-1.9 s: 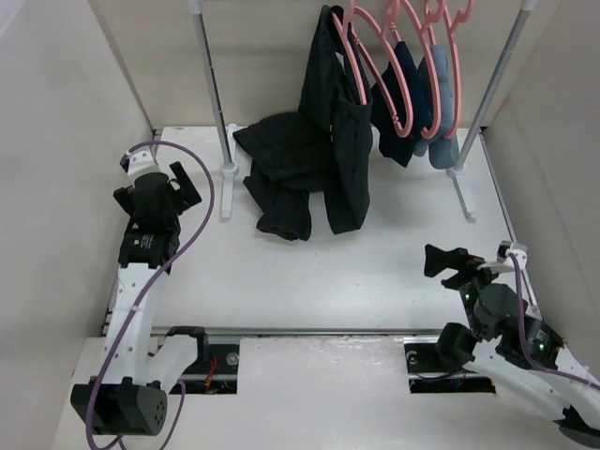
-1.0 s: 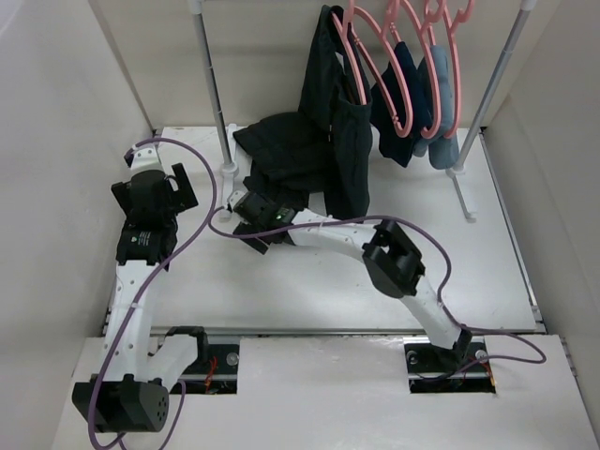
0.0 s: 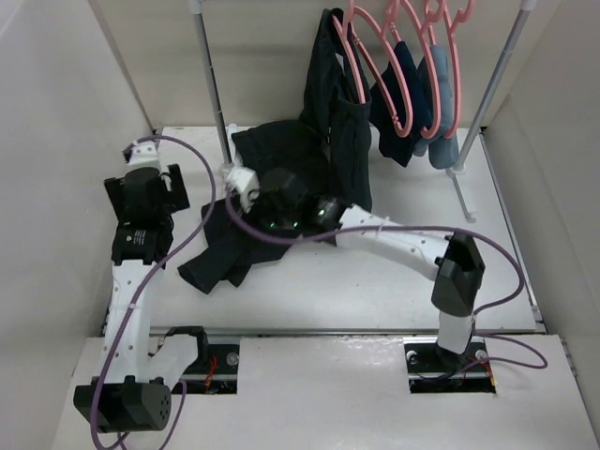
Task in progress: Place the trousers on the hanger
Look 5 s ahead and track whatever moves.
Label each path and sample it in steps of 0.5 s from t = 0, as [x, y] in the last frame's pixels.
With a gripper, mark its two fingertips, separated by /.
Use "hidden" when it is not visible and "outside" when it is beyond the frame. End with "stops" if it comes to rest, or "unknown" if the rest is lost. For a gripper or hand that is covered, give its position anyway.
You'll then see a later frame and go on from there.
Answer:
black trousers: [272, 197] [270, 199] [270, 199] [264, 237] [257, 257] [257, 261] [258, 261] [295, 242] [296, 243] [293, 244] [291, 244]
pink plastic hanger: [384, 66] [384, 66] [384, 66] [384, 66] [384, 66] [386, 66] [389, 66] [390, 66] [398, 64] stops
robot's left gripper: [129, 200]/[171, 190] [211, 244]/[235, 266] [198, 257]/[200, 258] [143, 241]/[145, 242] [126, 216]/[128, 217] [132, 243]/[137, 247] [128, 234]/[156, 260] [116, 234]/[147, 252] [142, 260]/[144, 261] [121, 195]/[143, 207] [101, 195]/[136, 212]
robot's right gripper: [231, 242]/[247, 213] [271, 182]/[296, 169] [293, 199]/[293, 199] [318, 205]/[319, 205] [374, 258]/[393, 263] [312, 257]/[337, 236] [306, 293]/[321, 264] [374, 215]/[376, 215] [429, 218]/[430, 219] [436, 194]/[437, 194] [445, 200]/[447, 200]

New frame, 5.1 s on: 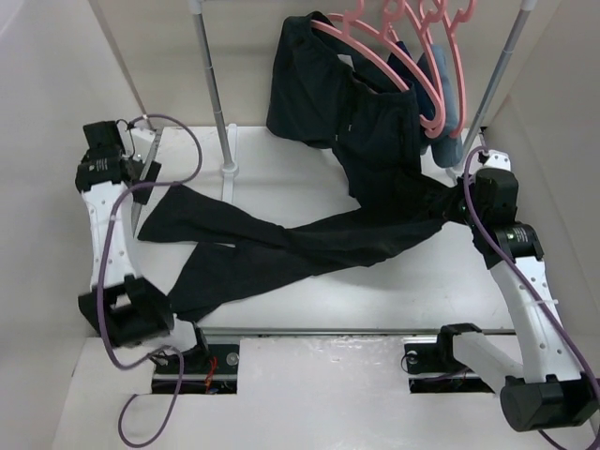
black trousers: [291, 244] [291, 245] [291, 245] [292, 242] [312, 249] [325, 277] [330, 284] [330, 284] [333, 277] [339, 259] [334, 257]
robot's left gripper: [104, 183]/[139, 196] [157, 181]/[189, 179] [173, 185]/[188, 183] [165, 168]/[167, 168] [105, 253]/[108, 253] [120, 318]/[123, 320] [122, 210]/[157, 227] [203, 243]/[225, 257] [215, 249]/[216, 250] [199, 181]/[200, 182] [216, 254]/[227, 270]
robot's right gripper: [447, 200]/[448, 200] [441, 214]/[442, 214] [442, 226]/[443, 226] [452, 211]/[453, 211] [476, 245]/[477, 245] [484, 260]/[490, 276] [472, 216]/[499, 239] [430, 218]/[457, 231] [443, 219]/[454, 224] [448, 219]/[450, 220] [464, 202]/[466, 203]

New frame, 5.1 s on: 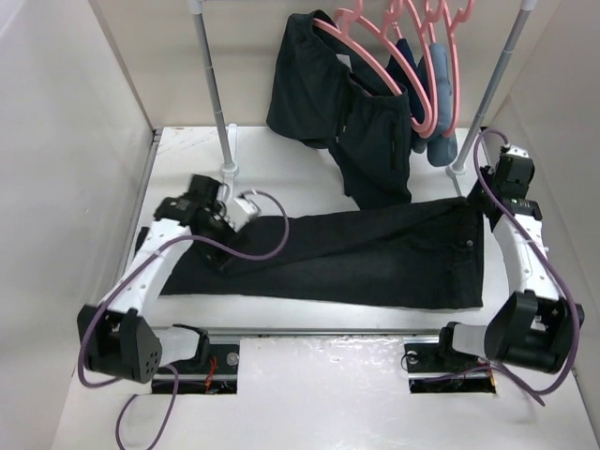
black trousers: [333, 256] [337, 250] [337, 252] [335, 252] [326, 255] [323, 269] [322, 274] [323, 277] [321, 278] [320, 275] [316, 257]
robot's left gripper: [211, 241]/[229, 262] [231, 197]/[257, 214] [232, 213]/[248, 224] [223, 216]/[224, 217] [135, 244]/[136, 244] [136, 274]/[138, 275] [127, 295]/[128, 295] [130, 296]/[131, 296] [114, 284]/[149, 292] [127, 272]/[160, 280] [134, 286]/[164, 295]
robot's right gripper: [471, 196]/[473, 197] [476, 187]/[478, 188] [472, 195]/[474, 196] [471, 195]/[473, 195] [472, 225]/[474, 226] [472, 264]/[473, 266] [472, 255]/[490, 283] [450, 260]/[467, 288] [437, 273]/[451, 302] [465, 244]/[480, 262] [422, 225]/[438, 237]

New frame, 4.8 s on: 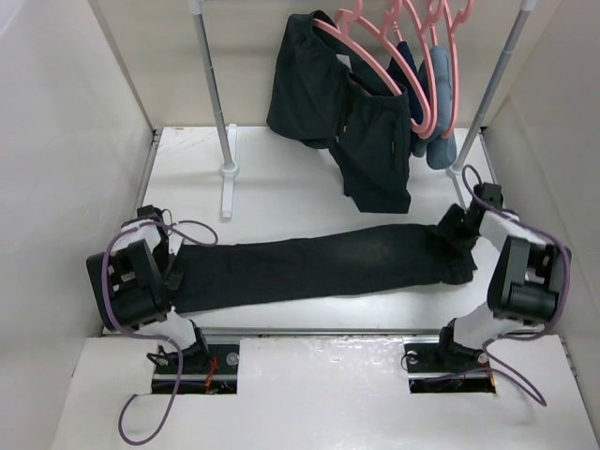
black trousers: [319, 266] [311, 237] [310, 236] [335, 234] [374, 230] [378, 234] [360, 241] [334, 245] [312, 249] stops
robot's left gripper: [136, 289]/[166, 298] [129, 257]/[160, 264] [129, 252]/[161, 258] [130, 251]/[162, 256] [144, 231]/[176, 237] [215, 229]/[242, 242] [237, 231]/[261, 246] [221, 234]/[247, 247] [226, 244]/[243, 251] [178, 200]/[209, 208] [231, 243]/[257, 256]
robot's right gripper: [429, 238]/[444, 251] [415, 213]/[439, 226] [429, 248]/[450, 271] [435, 231]/[435, 231] [514, 191]/[516, 192] [452, 169]/[454, 169] [351, 208]/[353, 208] [298, 230]/[300, 229] [258, 245]/[270, 237] [244, 263]/[263, 235] [365, 250]/[396, 250]

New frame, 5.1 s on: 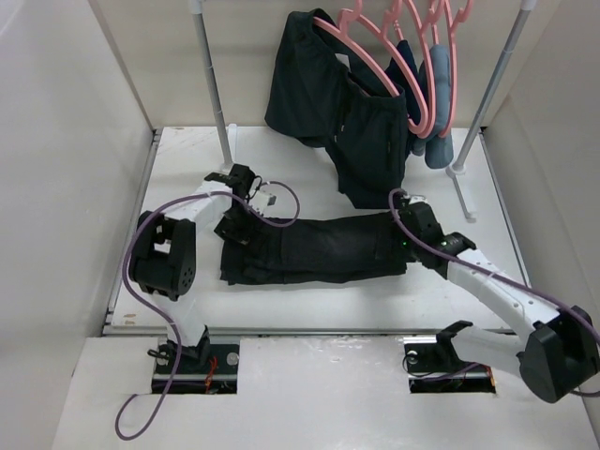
black trousers: [311, 250] [309, 252] [301, 256] [291, 261] stops
pink plastic hanger: [393, 65] [393, 65] [393, 65] [393, 65] [393, 65] [393, 65] [393, 65] [393, 65] [393, 65] [382, 57] [381, 56]
robot's left gripper: [234, 244]/[259, 256] [249, 249]/[250, 250] [221, 254]/[223, 255] [212, 267]/[213, 268] [210, 269]/[211, 270] [206, 220]/[224, 229] [221, 251]/[235, 259] [219, 201]/[241, 212] [218, 213]/[240, 225] stops
robot's right gripper: [375, 251]/[405, 253] [392, 267]/[392, 267] [370, 272]/[396, 278] [355, 247]/[381, 247] [361, 245]/[367, 246] [355, 244]/[359, 243] [348, 274]/[348, 274] [403, 100]/[424, 90] [392, 69]/[412, 59] [395, 74]/[395, 74] [391, 76]/[401, 71]

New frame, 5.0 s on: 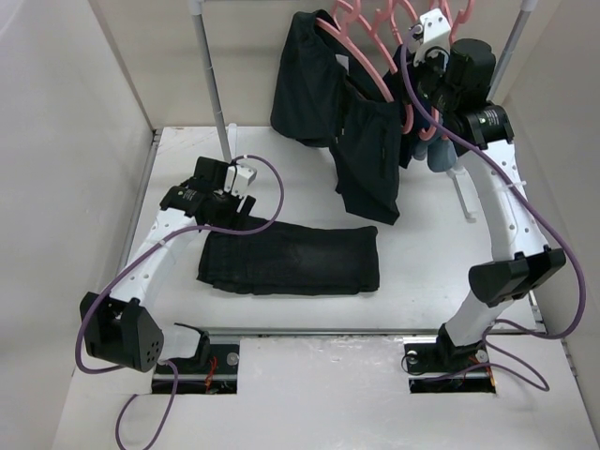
pink plastic hanger: [381, 56] [384, 58] [398, 74] [404, 101] [364, 101] [313, 178] [286, 244] [285, 244] [289, 247] [293, 253] [292, 253]
robot's left gripper: [217, 216]/[239, 228] [215, 216]/[238, 228] [213, 216]/[237, 229] [213, 211]/[237, 224] [213, 175]/[240, 188] [219, 158]/[252, 175] [240, 205]/[267, 212] [249, 228]/[260, 230] [257, 228]/[259, 228] [263, 234]/[265, 235] [260, 233]/[261, 233]
robot's right gripper: [391, 76]/[401, 71] [390, 78]/[391, 78] [411, 84]/[413, 83] [433, 140]/[434, 140] [398, 142]/[399, 142] [311, 238]/[312, 238] [295, 275]/[296, 274] [292, 274]/[293, 274] [287, 277]/[314, 263] [361, 259]/[392, 261] [362, 272]/[362, 272]

